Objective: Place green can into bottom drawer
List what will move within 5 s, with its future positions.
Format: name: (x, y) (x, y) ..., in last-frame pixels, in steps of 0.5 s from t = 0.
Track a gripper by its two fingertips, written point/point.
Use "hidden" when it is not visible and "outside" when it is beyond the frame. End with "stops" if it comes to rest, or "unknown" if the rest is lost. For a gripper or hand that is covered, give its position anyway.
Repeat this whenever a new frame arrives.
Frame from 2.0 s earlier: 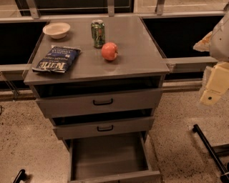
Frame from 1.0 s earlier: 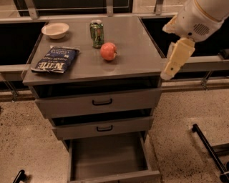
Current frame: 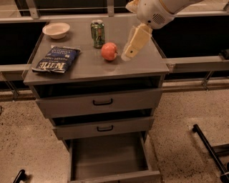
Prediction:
robot gripper: (125, 59)/(125, 49) (113, 51)/(113, 43) (100, 41)/(102, 34) (93, 34)/(95, 28) (91, 31)/(94, 25) (87, 28)/(91, 23) (83, 24)/(88, 21) (81, 23)/(87, 20) (82, 26)/(88, 22) (87, 28)/(92, 24) (89, 30)/(94, 25)

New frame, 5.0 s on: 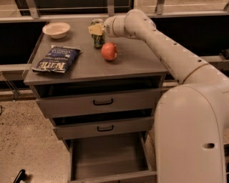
green can: (98, 34) (100, 28) (99, 23) (96, 20) (101, 28) (109, 41) (117, 55) (122, 79) (122, 89) (120, 101) (117, 115)
robot gripper: (89, 30)/(94, 25) (92, 25)/(97, 18) (91, 22)/(96, 12) (88, 20)/(94, 7) (93, 29)/(99, 13) (100, 44)/(107, 25) (108, 59)/(115, 38) (114, 82)/(120, 62) (114, 93)/(118, 73) (113, 105)/(117, 85) (110, 120)/(114, 101)

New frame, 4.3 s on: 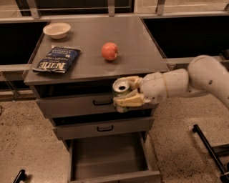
green can: (122, 96) (118, 111) (115, 125) (114, 134) (118, 129) (115, 136) (115, 139) (116, 139) (116, 141) (116, 147) (116, 151)
robot gripper: (114, 100)/(118, 80) (111, 115)/(115, 96) (108, 130)/(112, 111) (107, 138)/(111, 121) (109, 134)/(115, 117) (108, 142)/(114, 126) (107, 145)/(114, 130) (108, 144)/(115, 130) (110, 146)/(117, 132) (110, 151)/(117, 138) (110, 157)/(116, 142)

